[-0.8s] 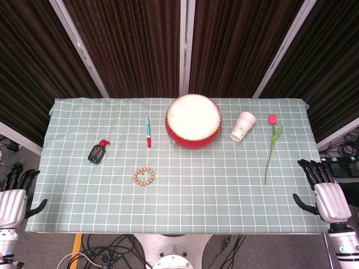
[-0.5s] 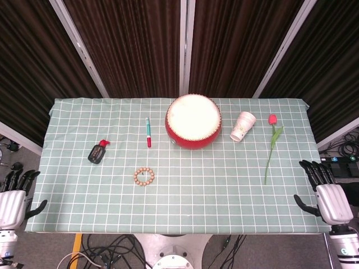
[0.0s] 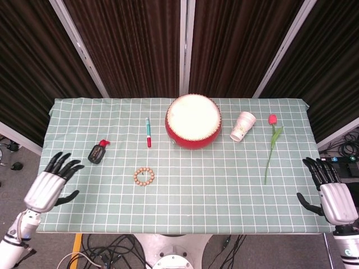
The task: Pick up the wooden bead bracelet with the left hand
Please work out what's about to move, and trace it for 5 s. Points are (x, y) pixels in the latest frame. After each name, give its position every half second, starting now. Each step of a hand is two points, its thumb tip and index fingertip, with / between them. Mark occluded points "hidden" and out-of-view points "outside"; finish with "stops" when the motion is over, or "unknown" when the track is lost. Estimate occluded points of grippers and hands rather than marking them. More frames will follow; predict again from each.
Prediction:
wooden bead bracelet: (144, 177) (144, 177) (144, 177) (144, 177) (144, 177) (142, 179) (140, 184) (139, 182) (136, 176) (130, 173) (130, 173)
left robot hand: (79, 192)/(84, 166) (132, 188)/(142, 176) (137, 187)/(147, 176) (139, 186)/(148, 177) (139, 186)/(147, 178) (140, 186)/(144, 180) (141, 187)/(140, 182) (142, 181)/(137, 187) (138, 175)/(134, 185) (131, 170)/(126, 182) (131, 170)/(126, 182)
right robot hand: (298, 193)/(303, 160) (300, 194)/(306, 160) (300, 194)/(306, 161) (301, 194)/(307, 161) (301, 194)/(308, 161) (302, 194)/(308, 161) (302, 195)/(309, 162) (303, 195)/(310, 162) (307, 191)/(315, 157) (305, 190)/(311, 156) (303, 192)/(308, 158)

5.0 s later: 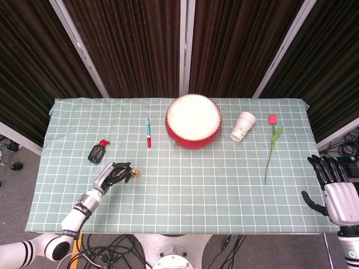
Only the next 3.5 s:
left robot hand: (131, 170)/(126, 182) (128, 170)/(122, 182) (127, 165)/(126, 181) (128, 165)/(128, 181) (129, 169)/(129, 181) (129, 170)/(131, 181) (131, 168)/(134, 180) (132, 164)/(136, 178)

